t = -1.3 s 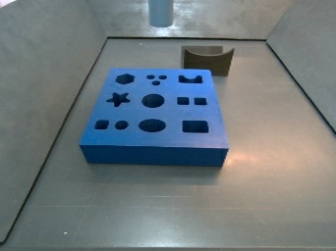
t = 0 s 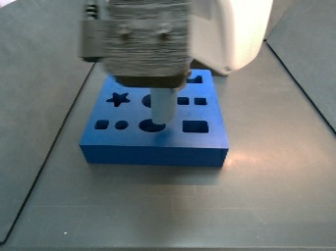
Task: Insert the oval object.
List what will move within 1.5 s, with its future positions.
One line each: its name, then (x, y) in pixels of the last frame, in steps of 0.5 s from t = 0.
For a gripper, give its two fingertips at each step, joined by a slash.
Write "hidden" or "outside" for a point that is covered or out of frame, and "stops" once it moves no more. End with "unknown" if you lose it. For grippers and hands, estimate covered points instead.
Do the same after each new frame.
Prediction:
light blue oval peg: (164, 92) (160, 96) (155, 99) (150, 103)
robot gripper: (151, 72)/(177, 79) (152, 75)/(168, 86) (152, 79)/(158, 93) (152, 85)/(146, 100)

